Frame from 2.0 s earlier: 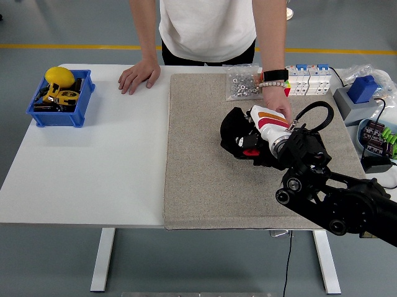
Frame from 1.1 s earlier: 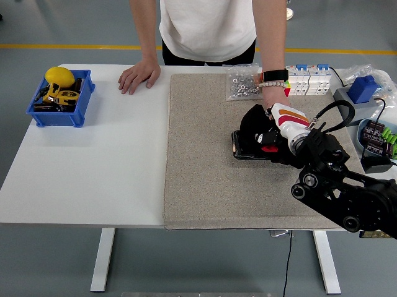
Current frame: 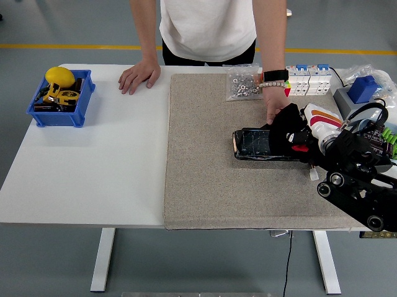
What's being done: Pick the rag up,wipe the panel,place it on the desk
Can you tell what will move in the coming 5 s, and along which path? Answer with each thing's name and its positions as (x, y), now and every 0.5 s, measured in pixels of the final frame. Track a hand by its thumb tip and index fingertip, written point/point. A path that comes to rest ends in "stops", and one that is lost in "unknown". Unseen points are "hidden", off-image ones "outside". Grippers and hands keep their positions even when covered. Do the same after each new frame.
black rag with red patch: (300, 136) (315, 137) (330, 137) (344, 139) (355, 142) (355, 145) (354, 146) (352, 146) stops
white five-fingered robot hand: (288, 137)/(293, 120) (301, 137)/(307, 121) (315, 136)/(321, 119) (329, 137)/(336, 121) (342, 140)/(349, 124) (341, 143)/(348, 127) (340, 144)/(347, 127) (337, 146)/(347, 125) (329, 147)/(345, 121) (332, 133)/(353, 109) (350, 94)/(379, 84)
human hand on the left: (149, 87)/(131, 93) (149, 87)/(131, 93) (149, 87)/(131, 93) (148, 87)/(130, 93) (148, 87)/(130, 93) (148, 87)/(130, 93) (148, 87)/(130, 93) (148, 87)/(130, 93) (148, 85)/(130, 92) (145, 62)/(130, 71) (141, 0)/(133, 4)
human hand on the right: (270, 123)/(285, 126) (271, 123)/(285, 125) (270, 124)/(285, 126) (270, 124)/(285, 126) (268, 124)/(285, 126) (267, 124)/(285, 126) (268, 124)/(285, 126) (268, 124)/(285, 126) (268, 124)/(285, 126) (268, 119)/(284, 122) (237, 75)/(247, 79)

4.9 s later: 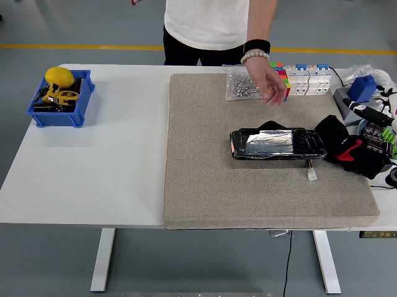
black wheeled office chair: hidden (226, 11) (223, 10) (219, 5) (215, 3) (209, 2) (202, 1) (198, 1) stops
white five-fingered robot hand: (344, 100)/(377, 87) (367, 91)/(379, 85) (379, 99)/(384, 89) (389, 92)/(396, 81) outside outside outside outside outside outside outside
human hand on the right: (265, 101)/(279, 103) (145, 18)/(149, 24) (94, 9)/(101, 15) outside outside outside outside outside outside outside outside

